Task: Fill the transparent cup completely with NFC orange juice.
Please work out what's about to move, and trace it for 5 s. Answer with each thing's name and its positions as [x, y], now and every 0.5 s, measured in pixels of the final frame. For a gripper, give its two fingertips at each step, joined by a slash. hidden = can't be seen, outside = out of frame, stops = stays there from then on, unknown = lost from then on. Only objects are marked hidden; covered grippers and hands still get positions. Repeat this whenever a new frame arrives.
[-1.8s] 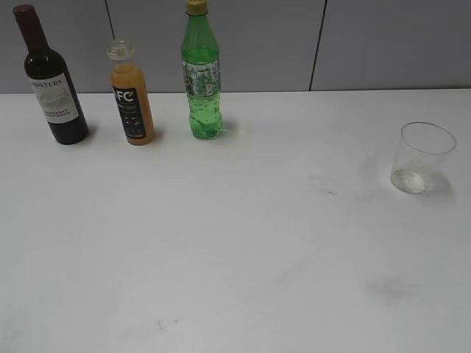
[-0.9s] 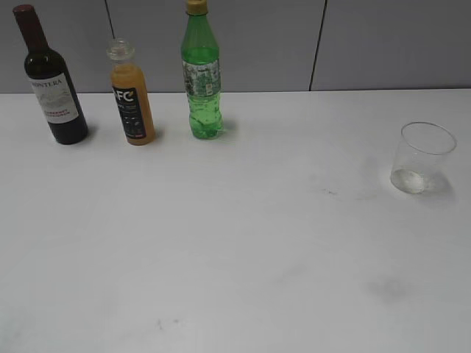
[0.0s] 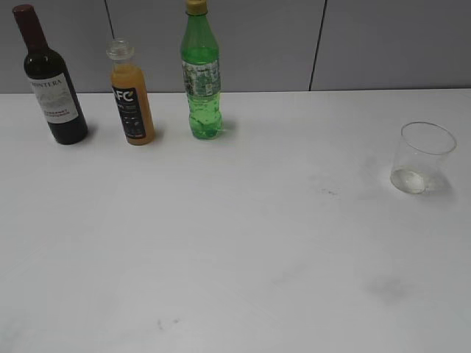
robot's right gripper: outside outside outside outside [446, 157]/outside [421, 222]/[470, 223] [416, 188]/[465, 190] [403, 175]/[447, 179] [393, 166]/[433, 170] [384, 164]/[425, 167] [384, 160]/[424, 163]

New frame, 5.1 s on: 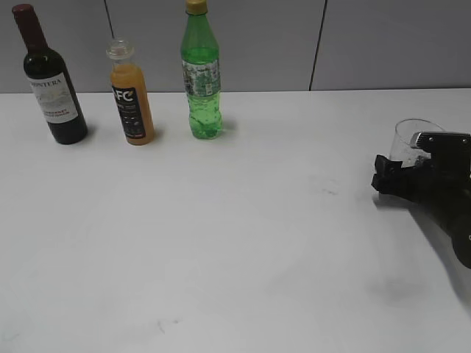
transparent cup: [414, 154] [412, 153] [390, 141] [342, 154] [267, 179] [209, 193] [206, 196] [204, 206] stops
robot's right gripper: [385, 160]/[421, 163] [386, 162]/[418, 163] [366, 152]/[397, 148] [310, 177]/[330, 157] [227, 213]/[243, 184] [177, 214]/[193, 185] [178, 220]/[194, 189] [180, 232]/[196, 197] [213, 242]/[227, 205] [251, 221]/[265, 186] [303, 149]/[328, 119]

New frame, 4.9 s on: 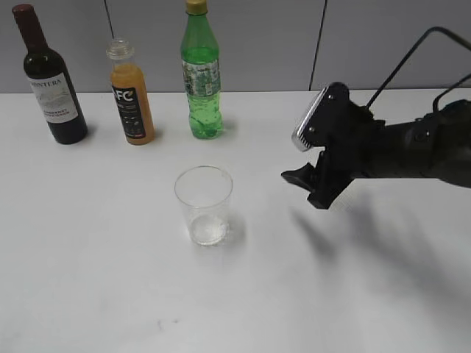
robot's right gripper: [293, 163]/[315, 132] [358, 59]/[397, 38] [442, 4]/outside [465, 58]/outside outside outside outside outside outside outside outside

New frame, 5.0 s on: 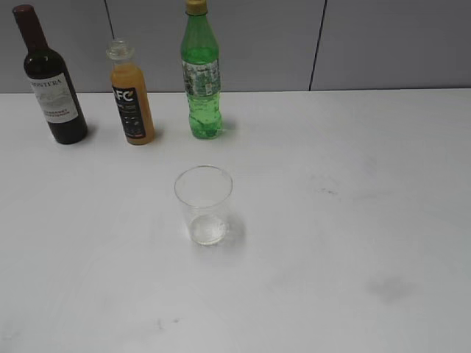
robot's left gripper: outside outside outside outside outside outside outside outside [6, 63]/[51, 76] [79, 83]/[112, 100] [108, 96]/[137, 112]

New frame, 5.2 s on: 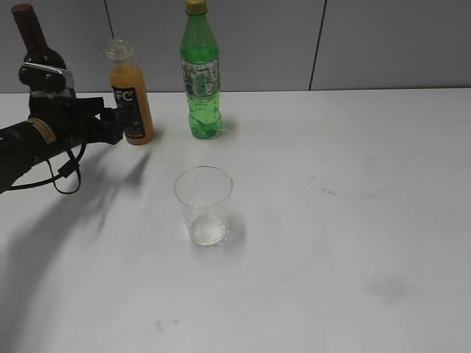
NFC orange juice bottle: [130, 95] [130, 95] [130, 95] [130, 95] [131, 95] [112, 97] [79, 108] [82, 134] [85, 144] [83, 148] [93, 143]
robot's left gripper: [112, 100]/[140, 115] [130, 103]/[160, 118] [139, 97]/[169, 109] [139, 95]/[166, 105] [145, 96]/[166, 104] [126, 98]/[149, 109] [84, 108]/[114, 121] [85, 129]/[120, 145] [85, 129]/[117, 152] [84, 130]/[113, 156] [92, 120]/[118, 149]

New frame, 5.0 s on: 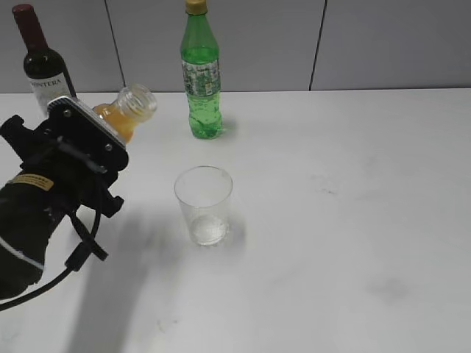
NFC orange juice bottle: [92, 143] [107, 148] [115, 146] [107, 148] [105, 149] [102, 145] [99, 142] [98, 140] [93, 136] [92, 134] [96, 133]
robot's left gripper: [90, 120]/[116, 148] [106, 121]/[125, 152] [115, 120]/[128, 153] [106, 119]/[116, 152] [107, 118]/[114, 151] [105, 111]/[110, 145] [103, 107]/[107, 141] [102, 105]/[106, 139] [95, 98]/[99, 131] [95, 97]/[98, 130] [97, 94]/[103, 128]

